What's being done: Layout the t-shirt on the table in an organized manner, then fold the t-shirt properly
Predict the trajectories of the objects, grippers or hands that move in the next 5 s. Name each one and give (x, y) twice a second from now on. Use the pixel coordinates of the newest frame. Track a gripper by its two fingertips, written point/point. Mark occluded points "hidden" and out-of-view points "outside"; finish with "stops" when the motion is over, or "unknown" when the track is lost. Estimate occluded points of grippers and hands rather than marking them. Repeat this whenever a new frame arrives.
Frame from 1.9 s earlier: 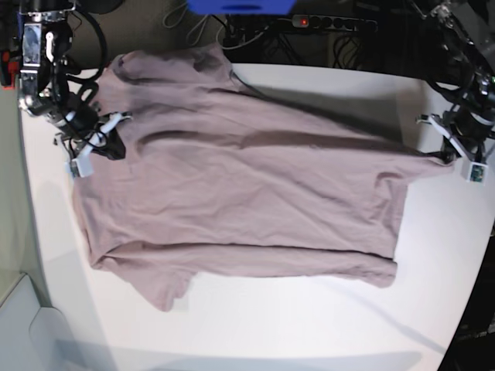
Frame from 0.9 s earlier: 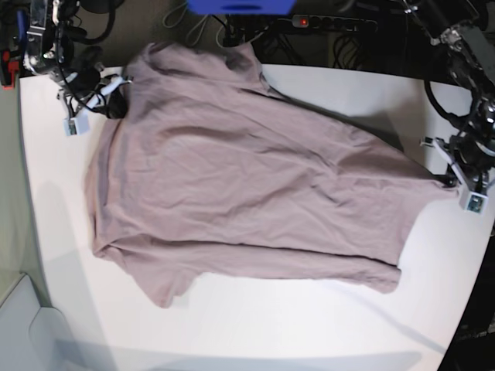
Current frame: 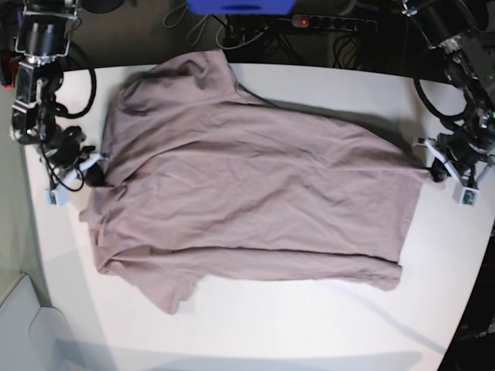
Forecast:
pink t-shirt: (234, 185) (236, 185) (236, 185) (236, 185) (236, 185) (236, 185) (236, 185) (236, 186) (238, 201) (240, 215) (240, 216)
robot's left gripper: (435, 175)/(434, 175) (428, 172)/(427, 171) (428, 170)/(427, 170) (427, 169)/(426, 169) (427, 169)/(426, 169) (427, 169)/(426, 169) (427, 169)/(426, 169) (429, 171)/(428, 171) (435, 219)/(434, 219) (438, 202)/(436, 202) (441, 195)/(440, 195)
robot's right gripper: (101, 185)/(100, 185) (99, 203)/(99, 203) (112, 152)/(111, 153) (119, 117)/(113, 119) (132, 102)/(116, 108) (129, 105)/(123, 108) (129, 107)/(123, 109) (110, 129)/(109, 130) (108, 209)/(107, 210) (159, 231)/(158, 231) (137, 246)/(124, 252)

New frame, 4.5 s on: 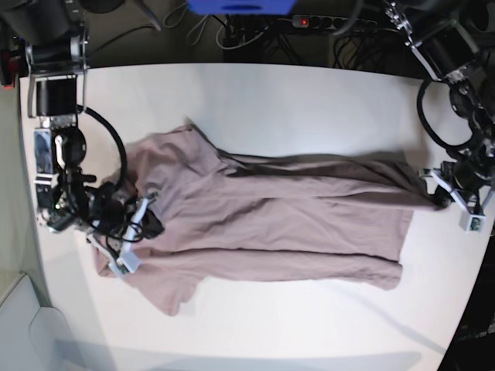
pink t-shirt: (240, 215) (240, 216) (240, 216) (240, 216) (240, 216) (240, 216) (238, 225) (237, 235) (231, 249) (225, 254) (212, 288)
robot's left gripper: (438, 202)/(436, 202) (441, 195)/(440, 195) (440, 195)/(439, 195) (440, 195)/(439, 194) (440, 194)/(439, 194) (440, 194)/(439, 194) (440, 194)/(439, 194) (457, 220)/(456, 220) (456, 255)/(455, 255) (442, 252)/(441, 252) (413, 335)/(412, 335)
robot's right gripper: (159, 231)/(158, 231) (137, 246)/(124, 252) (118, 171)/(102, 175) (132, 162)/(116, 165) (136, 159)/(121, 162) (137, 160)/(122, 163) (130, 161)/(129, 161) (106, 216)/(105, 216) (30, 310)/(29, 311) (19, 307)/(17, 308) outside

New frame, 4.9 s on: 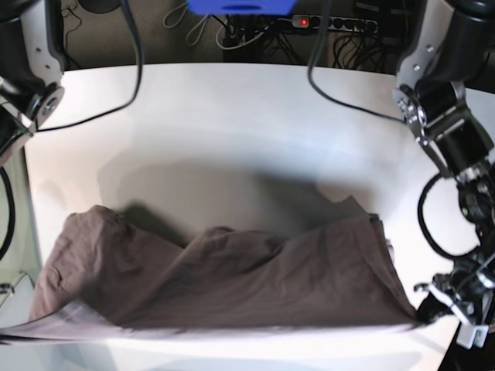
pink t-shirt: (217, 279) (193, 322) (182, 284) (197, 244) (212, 204) (224, 171) (223, 168) (223, 168) (223, 168) (223, 168) (227, 166)
robot's left gripper: (421, 318)/(420, 318) outside (388, 331)/(387, 330) (393, 192)/(392, 191) (402, 114)/(401, 113) (407, 95)/(402, 93) (428, 96)/(406, 92) (454, 162)/(432, 161) (413, 188)/(392, 190) (350, 192)/(326, 190) (372, 157)/(350, 156)
robot's right gripper: outside outside outside (21, 156)/(20, 157) (37, 108)/(36, 108) (54, 90)/(50, 91) (54, 89)/(34, 96) (60, 150)/(38, 157) (109, 183)/(93, 191) (85, 229)/(71, 233) (113, 247)/(99, 251)

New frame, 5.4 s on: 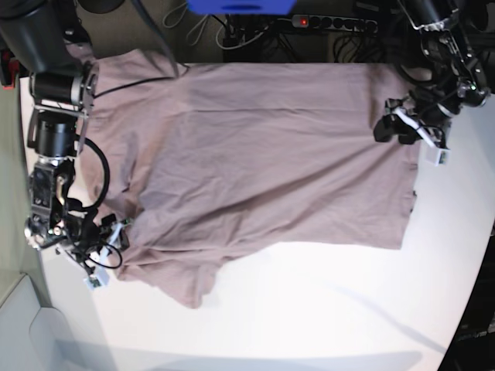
pink t-shirt: (234, 162) (247, 159) (260, 156) (270, 153) (270, 153) (270, 153) (271, 152) (271, 152) (273, 152) (263, 154) (250, 160)
robot's left gripper: (402, 135)/(380, 134) (432, 123)/(411, 124) (428, 121)/(407, 123) (428, 117)/(407, 118) (428, 112)/(407, 114) (435, 109)/(414, 110) (442, 102)/(421, 104) (442, 102)/(421, 104) (442, 104)/(421, 106) (442, 104)/(421, 106) (435, 107)/(415, 110)
robot's right gripper: (128, 245)/(113, 250) (152, 260)/(137, 265) (199, 271)/(185, 278) (212, 257)/(198, 261) (212, 247)/(211, 248) (189, 264)/(189, 264) (209, 257)/(192, 263) (201, 266)/(183, 270) (212, 247)/(196, 251) (199, 273)/(197, 274) (146, 313)/(144, 313)

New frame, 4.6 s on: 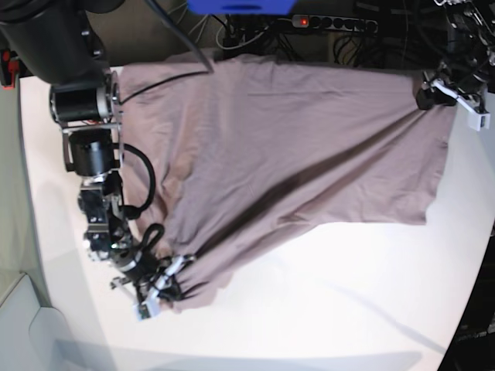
pink t-shirt: (260, 155) (247, 161) (245, 162) (246, 161) (245, 160) (245, 160) (246, 163) (237, 161) (216, 150) (207, 151) (207, 152)
robot's left gripper: (442, 104)/(421, 106) (430, 107)/(410, 110) (418, 136)/(396, 131) (441, 202)/(421, 206) (399, 212)/(379, 216) (388, 207)/(369, 210) (376, 207)/(375, 207) (333, 189)/(330, 188) (280, 135)/(278, 133) (240, 129)/(239, 126) (248, 142)/(233, 97)
robot's right gripper: (180, 296)/(178, 296) (144, 304)/(142, 304) (134, 273)/(132, 273) (136, 253)/(134, 253) (132, 253)/(130, 254) (133, 248)/(131, 248) stops

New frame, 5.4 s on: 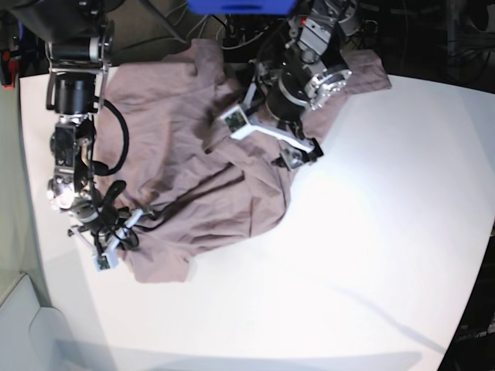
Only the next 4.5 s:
robot's left gripper: (276, 159)/(250, 111) (294, 176)/(247, 144) (271, 147)/(230, 127) (279, 136)/(237, 115) (225, 117)/(202, 68) (266, 139)/(232, 97) (268, 131)/(234, 95) (276, 132)/(250, 120) (278, 138)/(245, 122) (255, 145)/(227, 131)

